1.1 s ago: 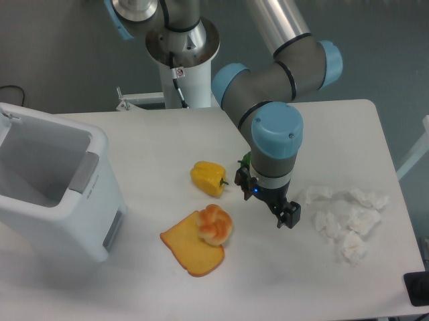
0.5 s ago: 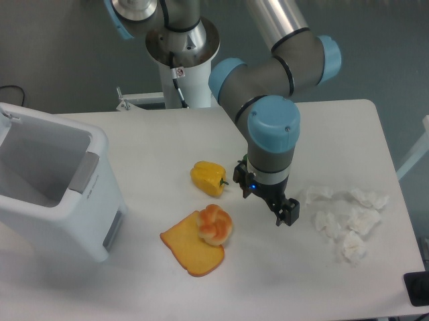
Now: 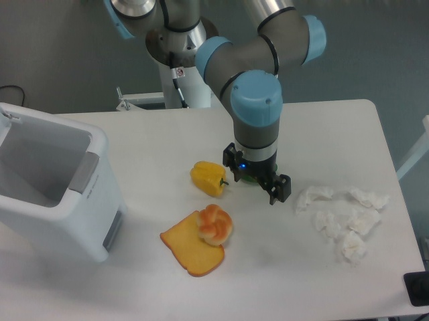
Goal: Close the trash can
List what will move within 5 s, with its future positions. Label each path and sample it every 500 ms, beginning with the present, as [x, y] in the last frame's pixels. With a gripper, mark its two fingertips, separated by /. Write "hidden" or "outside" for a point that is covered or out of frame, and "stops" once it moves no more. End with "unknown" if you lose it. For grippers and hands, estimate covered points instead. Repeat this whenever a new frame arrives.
gripper: [272, 200]/[241, 178] [239, 185]/[199, 172] [196, 134]/[154, 119] [144, 112]/[102, 93] [98, 102]/[55, 80] [59, 87]/[15, 61] [29, 84]/outside [11, 87]/outside [2, 91]/outside outside [1, 97]/outside

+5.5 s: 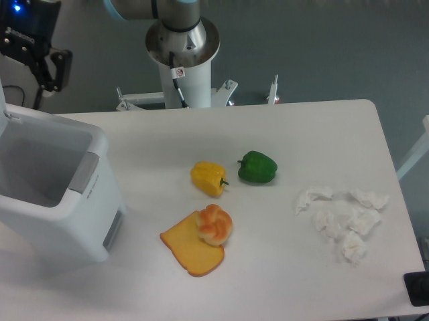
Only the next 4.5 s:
white trash can lid: hidden [1, 127] [18, 145] [26, 151] [30, 154] stops
gripper: [31, 106]/outside [64, 134]/[8, 114] [92, 155]/[37, 140] [114, 175]/[61, 165] [120, 182]/[68, 173] [121, 185]/[70, 176] [121, 185]/[70, 176] [138, 184]/[84, 176] [220, 204]/[168, 194] [284, 223]/[240, 208]

